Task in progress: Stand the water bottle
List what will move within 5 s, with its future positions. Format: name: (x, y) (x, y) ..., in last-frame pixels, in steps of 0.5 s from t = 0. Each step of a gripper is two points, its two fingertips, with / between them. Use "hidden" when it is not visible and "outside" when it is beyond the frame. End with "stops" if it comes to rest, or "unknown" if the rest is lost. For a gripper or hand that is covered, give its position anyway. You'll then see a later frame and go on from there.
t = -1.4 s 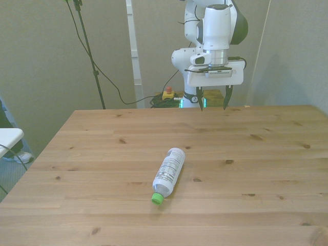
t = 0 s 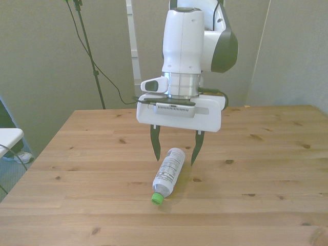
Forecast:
plastic bottle with green cap: (169, 174) (169, 174) (169, 174) (169, 174) (168, 174) (168, 175) (184, 167) (204, 158) (224, 148) (231, 152) (237, 159)
robot gripper: (158, 161)/(191, 166) (152, 175)/(184, 183) (146, 190)/(176, 199) (143, 199)/(170, 209) (146, 202)/(166, 209) (149, 204)/(163, 210) (170, 186)/(184, 190) (196, 162)/(212, 165) (221, 138)/(239, 140) (229, 137)/(247, 139) (234, 143)/(252, 145)

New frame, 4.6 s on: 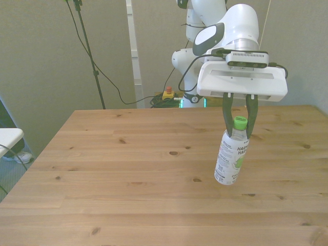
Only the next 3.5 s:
plastic bottle with green cap: (232, 153) (238, 160) (239, 171) stops
robot gripper: (230, 137)/(248, 139) (235, 145)/(253, 146) (237, 156)/(255, 158) (235, 154)/(259, 155) (233, 152)/(264, 153) (228, 136)/(263, 138) (218, 102)/(253, 103) (210, 75)/(245, 75)

